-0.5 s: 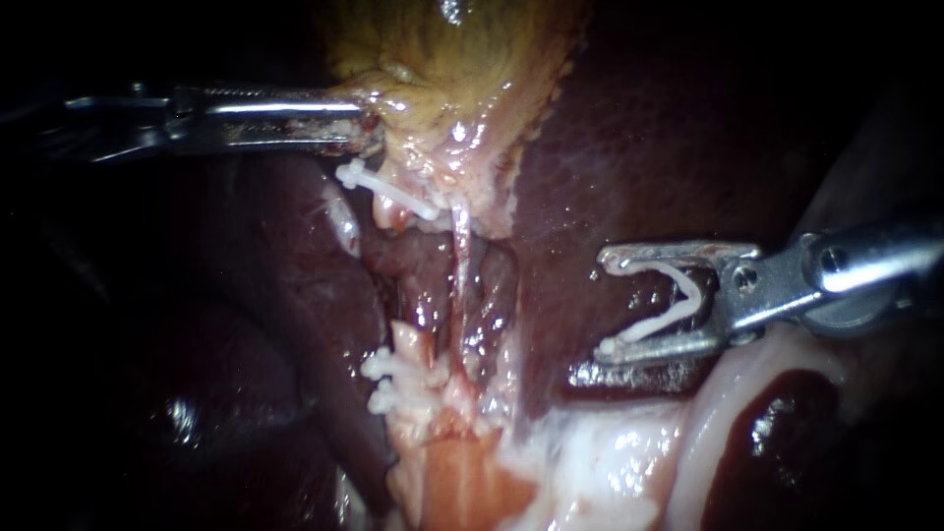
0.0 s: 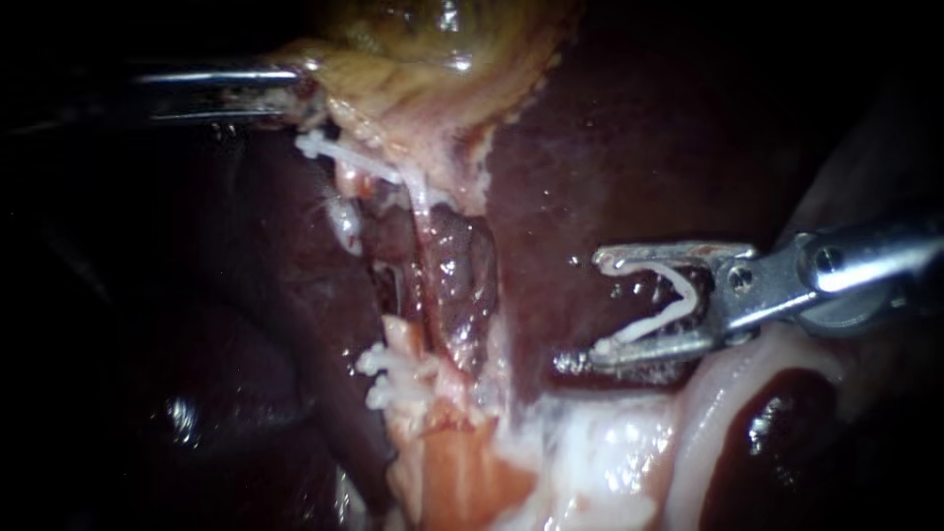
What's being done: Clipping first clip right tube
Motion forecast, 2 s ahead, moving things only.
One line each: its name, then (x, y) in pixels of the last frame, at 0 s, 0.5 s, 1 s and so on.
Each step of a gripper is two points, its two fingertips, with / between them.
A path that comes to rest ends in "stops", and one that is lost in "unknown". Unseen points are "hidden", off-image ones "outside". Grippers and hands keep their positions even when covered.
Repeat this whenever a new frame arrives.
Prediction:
open white surgical clip: (653, 301) (577, 326) (472, 347) (428, 389) (429, 413)
thin pink tube: (431, 277) (420, 274) (416, 273) (406, 277) (406, 288)
left gripper: (325, 74)/(325, 109) (306, 78)/(307, 111) (298, 80)/(299, 112) stops
right gripper: (596, 258)/(592, 355) (519, 286)/(512, 382) (416, 310)/(415, 401) (358, 357)/(369, 447) (356, 395)/(373, 472)

